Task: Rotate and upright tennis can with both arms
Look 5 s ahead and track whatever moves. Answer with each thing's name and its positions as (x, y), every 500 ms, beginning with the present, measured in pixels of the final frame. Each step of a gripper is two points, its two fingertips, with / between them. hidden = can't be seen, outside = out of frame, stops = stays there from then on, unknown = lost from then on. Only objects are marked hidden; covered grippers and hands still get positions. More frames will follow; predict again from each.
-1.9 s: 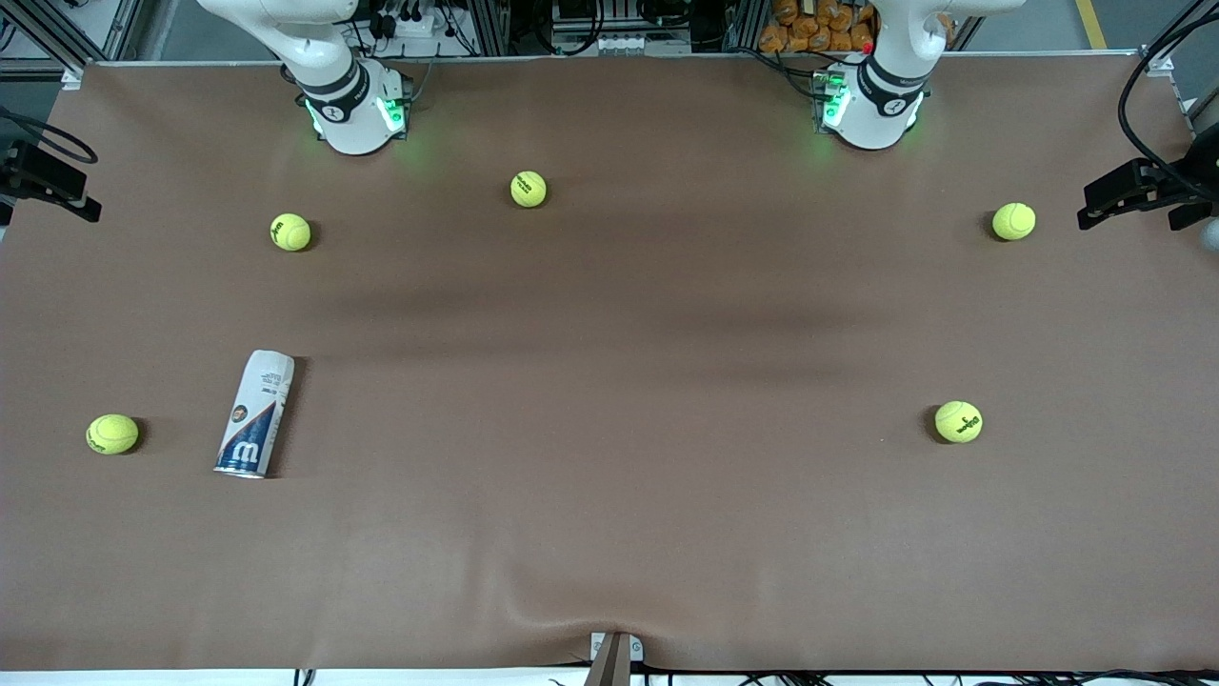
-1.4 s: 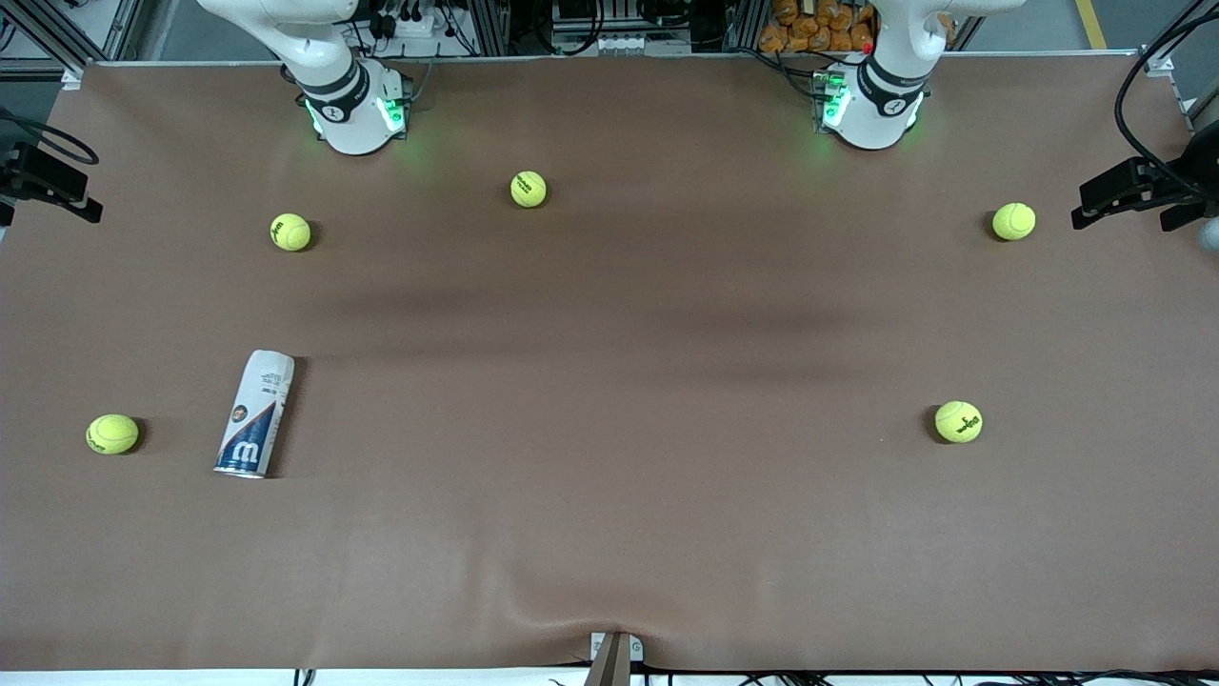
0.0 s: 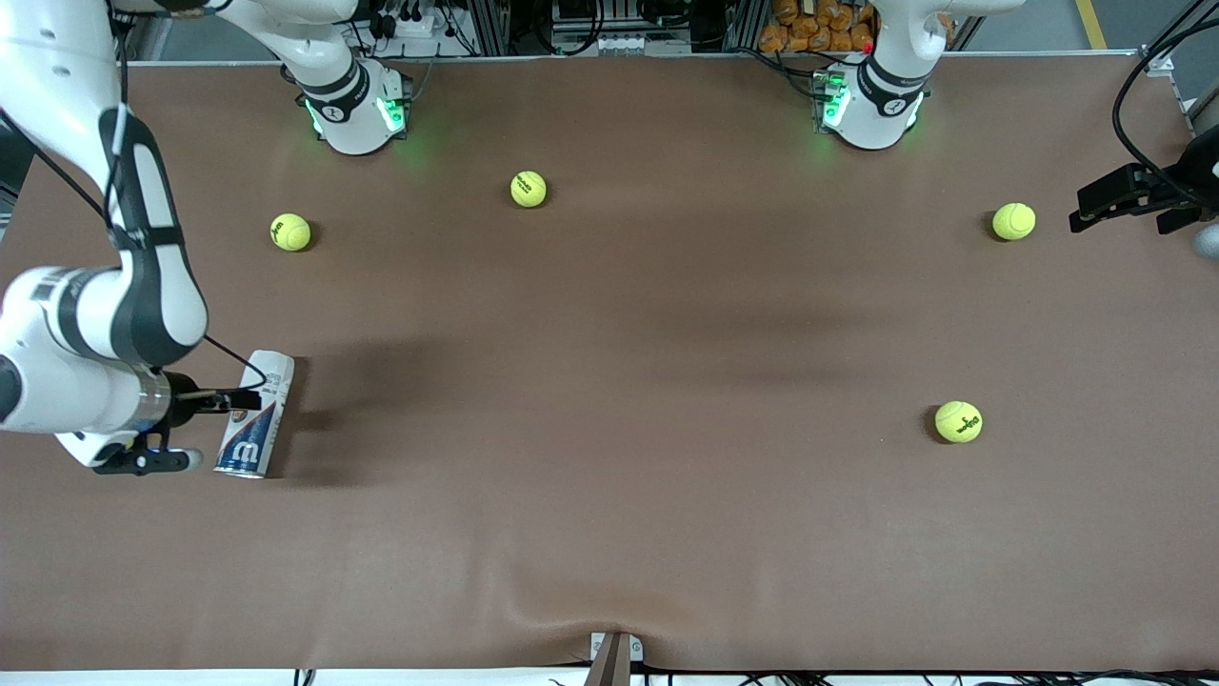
white and blue tennis ball can: (255, 414) (255, 414) (255, 414) (255, 414) (259, 415) (281, 441) (389, 438) (489, 398) (572, 362) stops
robot's left gripper: (1075, 226)/(1156, 226) (1074, 230)/(1154, 230) (1075, 231)/(1155, 230) (1075, 231)/(1155, 231) (1074, 231)/(1155, 231) (1074, 231)/(1155, 231) (1074, 231)/(1154, 231) (1073, 231)/(1154, 231) (1073, 231)/(1154, 231) (1072, 233)/(1153, 233) (1059, 243)/(1137, 243)
robot's right gripper: (201, 404)/(255, 402) (225, 410)/(275, 406) (235, 407)/(284, 403) (239, 413)/(286, 406) (247, 418)/(282, 413) (265, 445)/(296, 431) (378, 451)/(402, 421) (487, 432)/(500, 397) (582, 377)/(578, 344) (579, 388)/(572, 344) (573, 366)/(575, 317)

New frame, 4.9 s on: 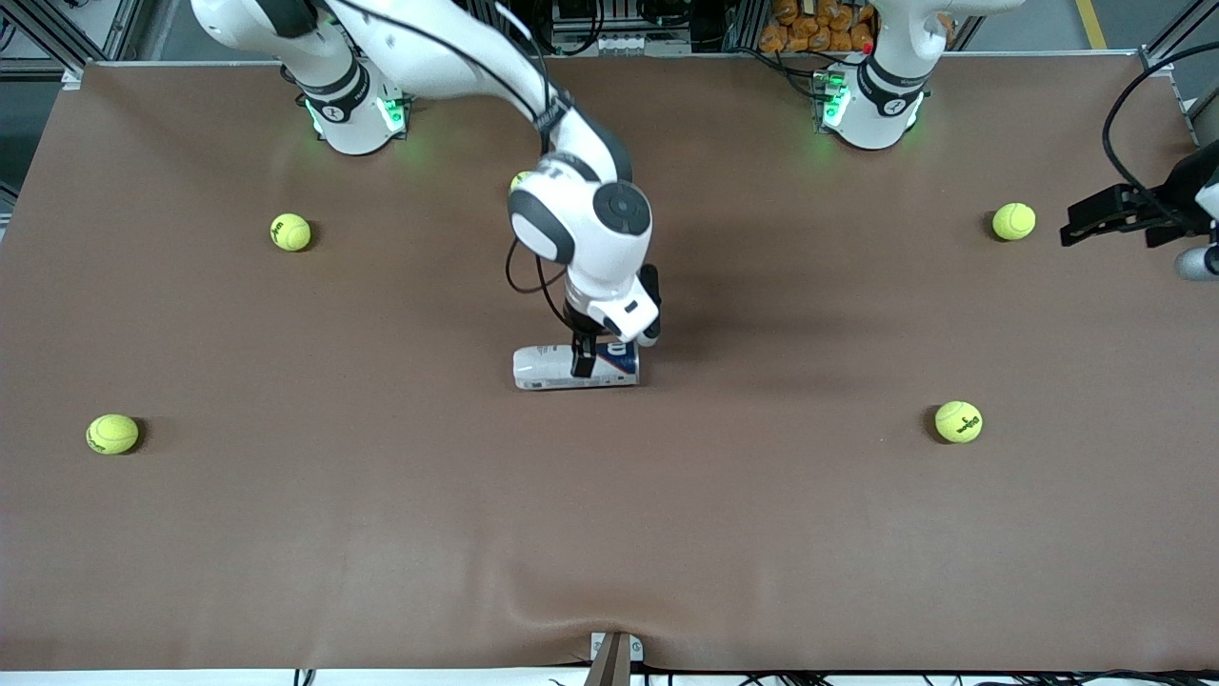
robot's left gripper: (1065, 240)/(1144, 240) (977, 288)/(1036, 292) (892, 331)/(930, 331) (843, 349)/(869, 349) (778, 342)/(801, 348) (736, 341)/(760, 349) (682, 347)/(699, 357) (641, 344)/(659, 353) (630, 348)/(647, 357) (614, 355)/(628, 361) (619, 368)/(621, 369)
robot's right gripper: (575, 372)/(576, 324) (465, 377)/(499, 329) (196, 401)/(261, 372) (63, 299)/(138, 281) (36, 249)/(110, 246) (40, 231)/(113, 234) (71, 232)/(150, 233) (66, 232)/(146, 233) (32, 238)/(111, 235) (53, 237)/(131, 237) (47, 235)/(125, 236)

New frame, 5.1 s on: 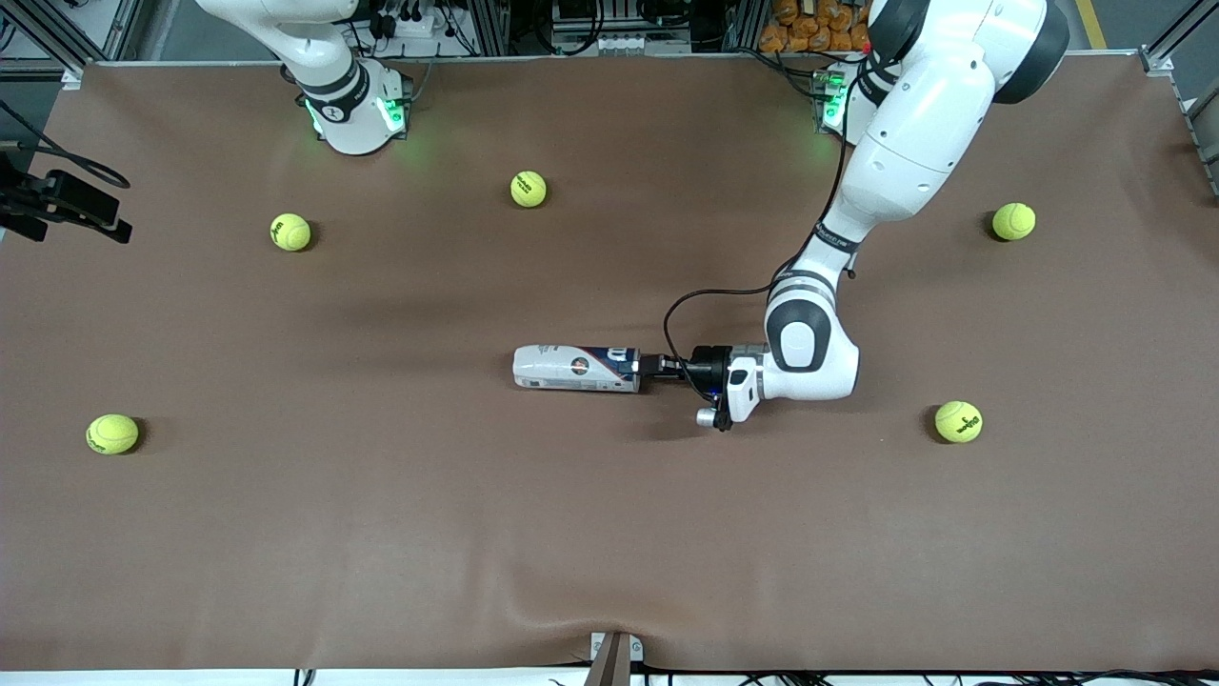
white and blue tennis ball can: (575, 368) (568, 369) (569, 355) (588, 343) (607, 331) (618, 321) (621, 316) (624, 311) (629, 308) (636, 306) (642, 305)
robot's left gripper: (619, 369)/(620, 369) (600, 372)/(601, 372) (596, 352)/(598, 352) (592, 332)/(595, 332) (615, 339)/(618, 338) (619, 311)/(622, 310) (606, 305)/(608, 304) (600, 301)/(603, 299) (594, 304)/(609, 296) (575, 311)/(624, 286) (588, 302)/(639, 273)

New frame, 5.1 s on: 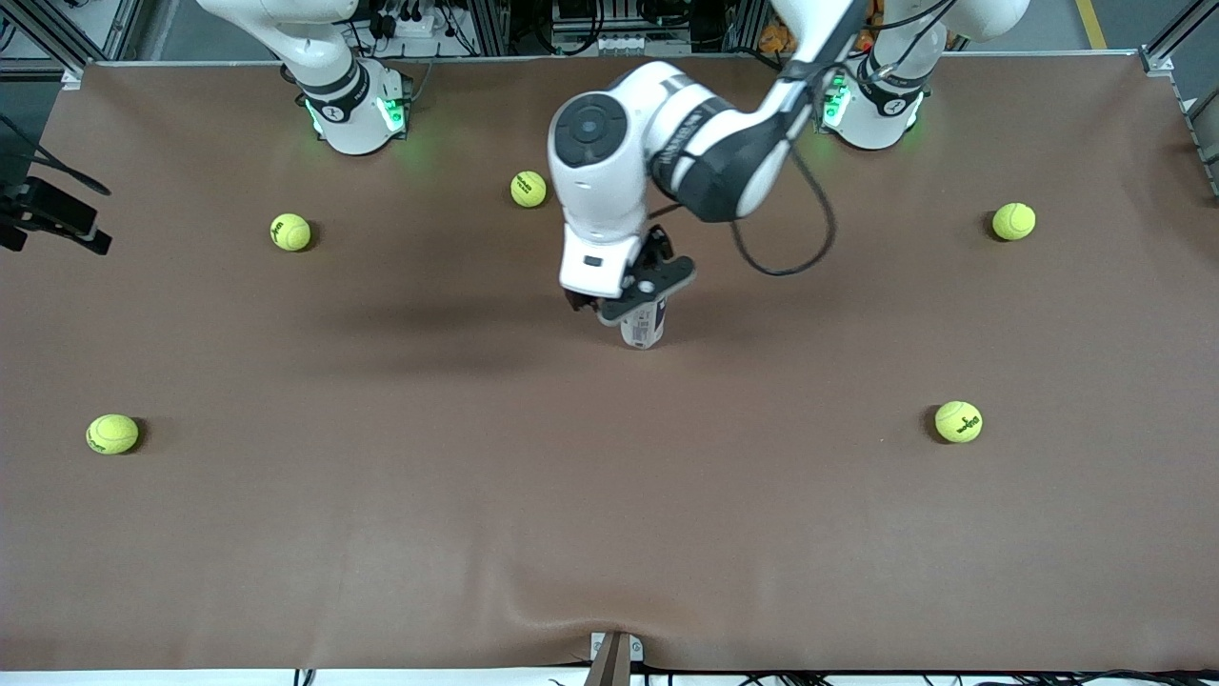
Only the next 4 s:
robot's left gripper: (598, 307)/(650, 276) (669, 339)/(727, 308) (795, 381)/(859, 355) (927, 393)/(997, 376) (1042, 318)/(1120, 308) (1041, 233)/(1116, 225) (1053, 257)/(1131, 248) (1082, 261)/(1161, 252) (1078, 261)/(1157, 253)

